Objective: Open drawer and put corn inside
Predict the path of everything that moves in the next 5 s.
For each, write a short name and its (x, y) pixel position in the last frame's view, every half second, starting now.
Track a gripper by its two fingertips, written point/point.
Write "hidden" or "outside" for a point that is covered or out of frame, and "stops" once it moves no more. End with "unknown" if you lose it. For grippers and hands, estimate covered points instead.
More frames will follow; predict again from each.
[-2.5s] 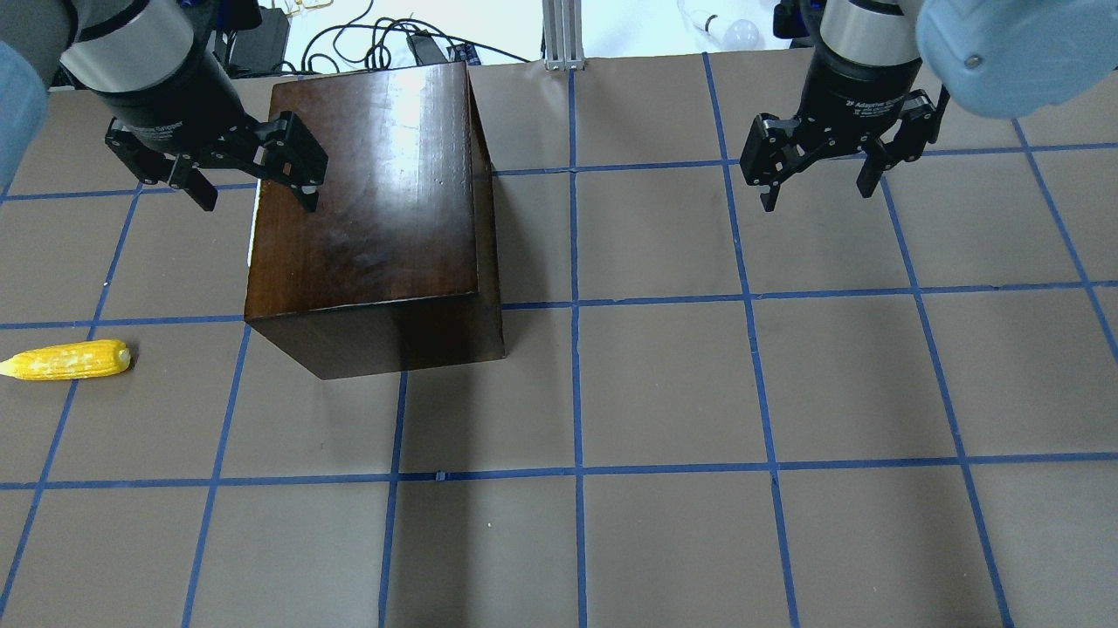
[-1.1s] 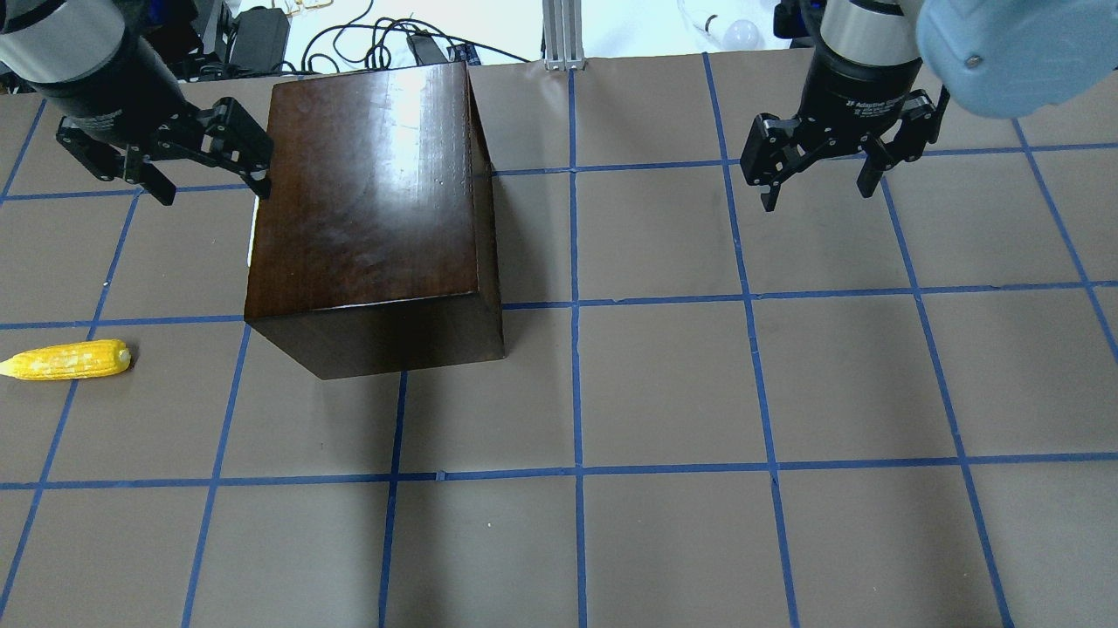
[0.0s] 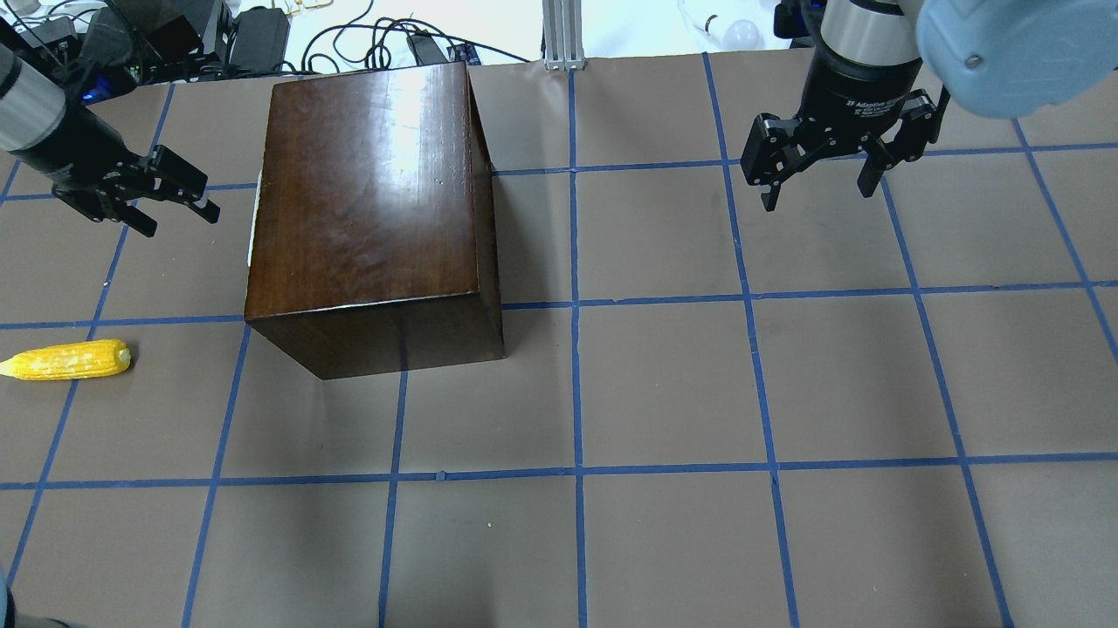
robot's left gripper: (158, 232)/(217, 218) (183, 241)/(239, 220) (204, 239)/(255, 220) (210, 240)/(260, 223) (218, 242)/(266, 224) (223, 245)/(270, 227) (227, 249)/(273, 232) (227, 251)/(273, 234) (220, 252)/(267, 235) (206, 252)/(257, 238) (199, 251)/(250, 238)

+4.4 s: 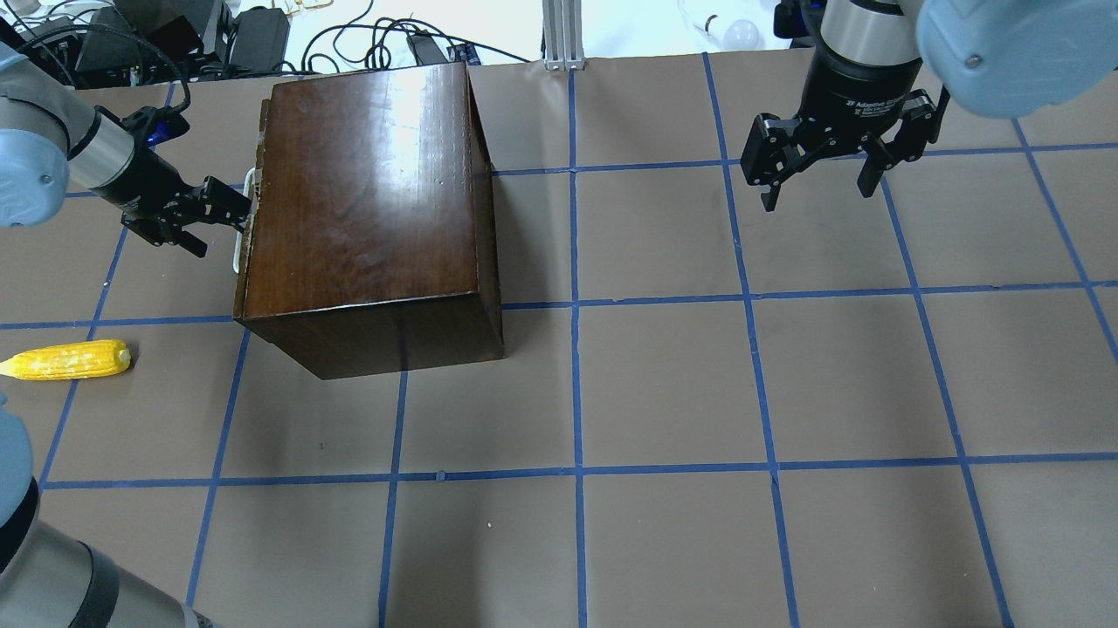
wooden drawer with white handle: (332, 223) (325, 225) (314, 226) (303, 227) (293, 228) (279, 230) (267, 230) (259, 230) (257, 230) (257, 230) (248, 232)
robot's left gripper: (209, 252)/(259, 238) (201, 252)/(252, 238) (189, 250)/(241, 236) (177, 252)/(228, 237) (169, 255)/(220, 239) (149, 261)/(201, 244) (136, 265)/(188, 247) (132, 265)/(183, 247) (130, 264)/(181, 247) (127, 262)/(179, 245) (110, 268)/(161, 250)

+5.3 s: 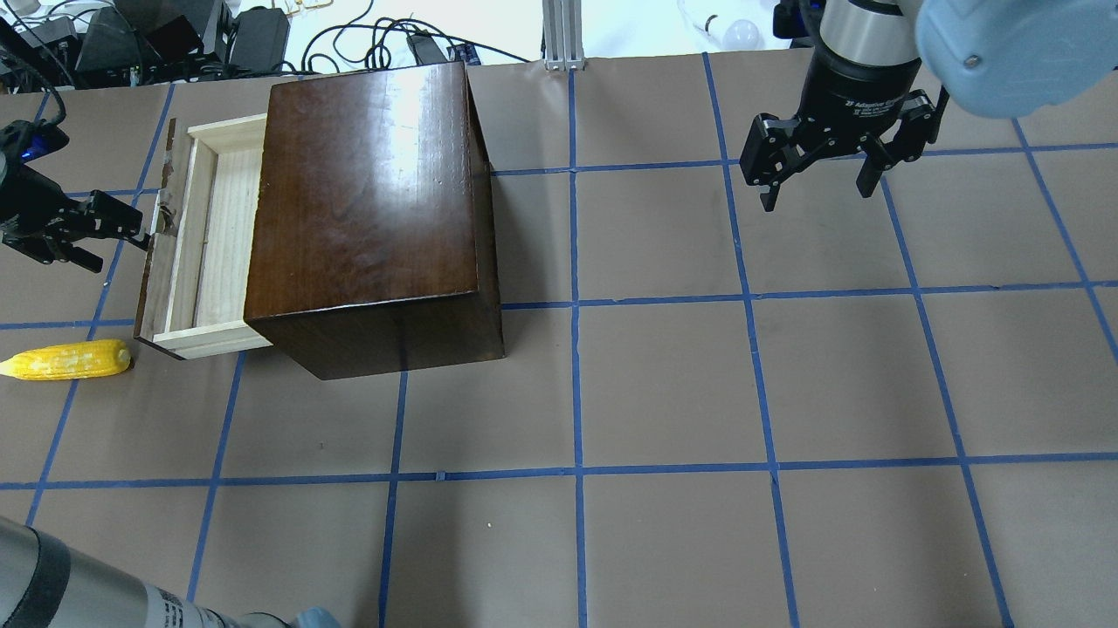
robot's left gripper: (103, 267)/(155, 249) (47, 257)/(101, 257) (6, 300)/(36, 328) (21, 328)/(28, 377) (56, 330)/(50, 385) (72, 330)/(63, 385) (80, 334)/(69, 389) (88, 336)/(78, 390) (93, 347)/(87, 381) (90, 354)/(87, 370) (88, 348)/(86, 365)

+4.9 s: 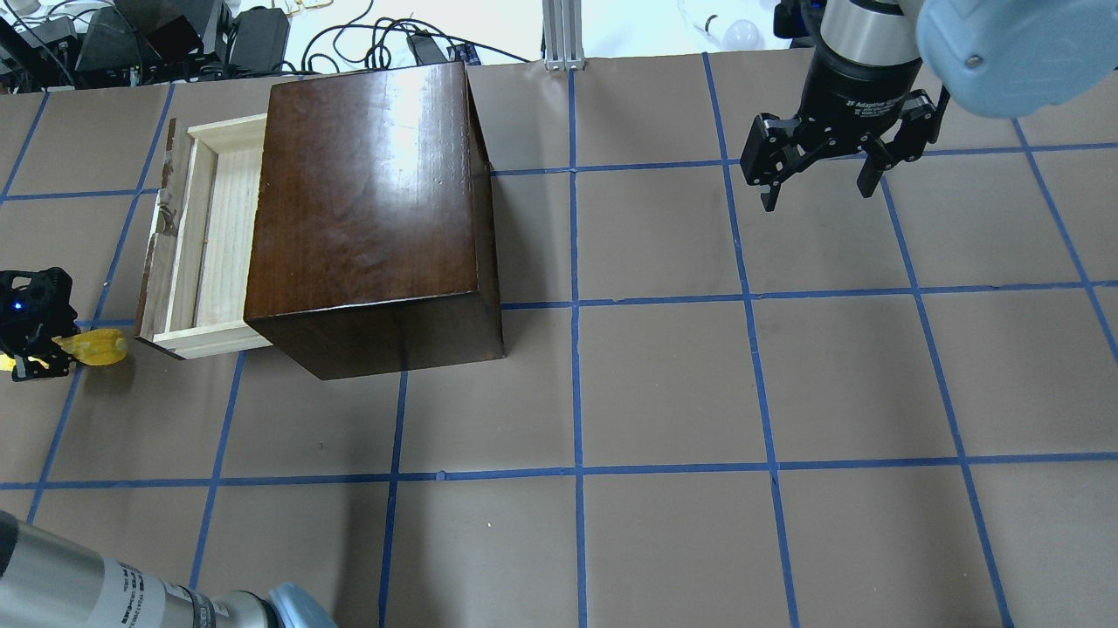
yellow corn cob: (63, 351) (46, 335) (16, 301) (21, 229) (74, 219) (127, 210) (173, 206) (187, 216) (189, 220) (197, 222) (215, 229)
robot's left gripper: (89, 350)/(87, 366) (74, 332)/(72, 348) (34, 303)/(34, 320) (24, 239)/(31, 254) (78, 196)/(94, 203) (138, 181)/(158, 180) (182, 186)/(201, 181) (197, 203)/(215, 197) (198, 203)/(217, 198) (178, 200)/(225, 189) (164, 189)/(218, 178)

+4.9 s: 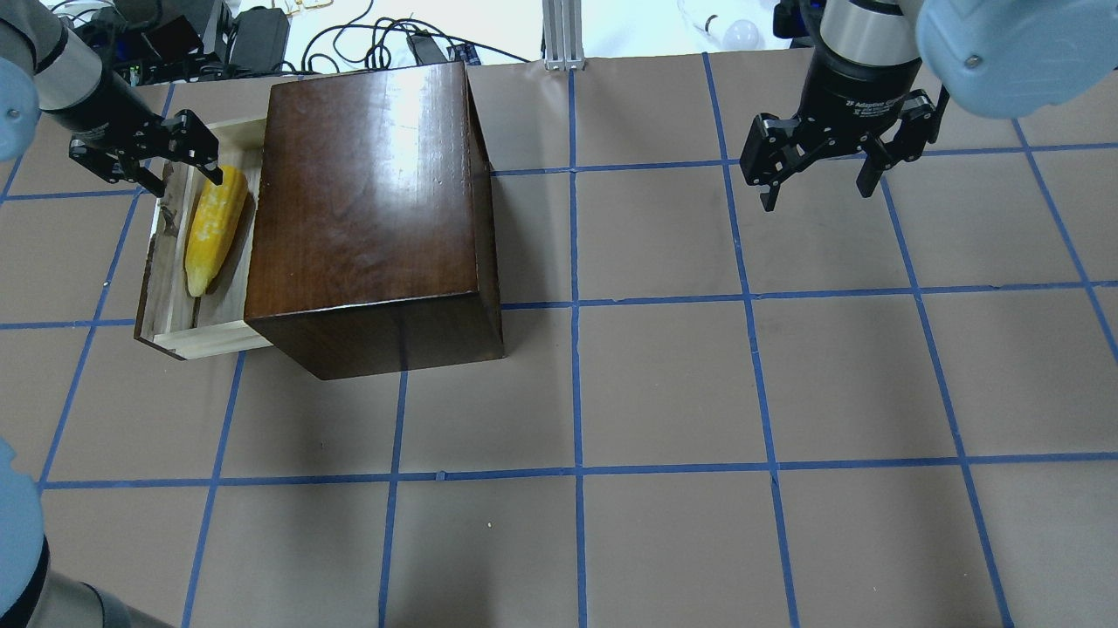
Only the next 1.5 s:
robot's left gripper: (166, 192)/(220, 180) (152, 168)/(217, 156) (205, 150)/(293, 145) (243, 171)/(335, 173)

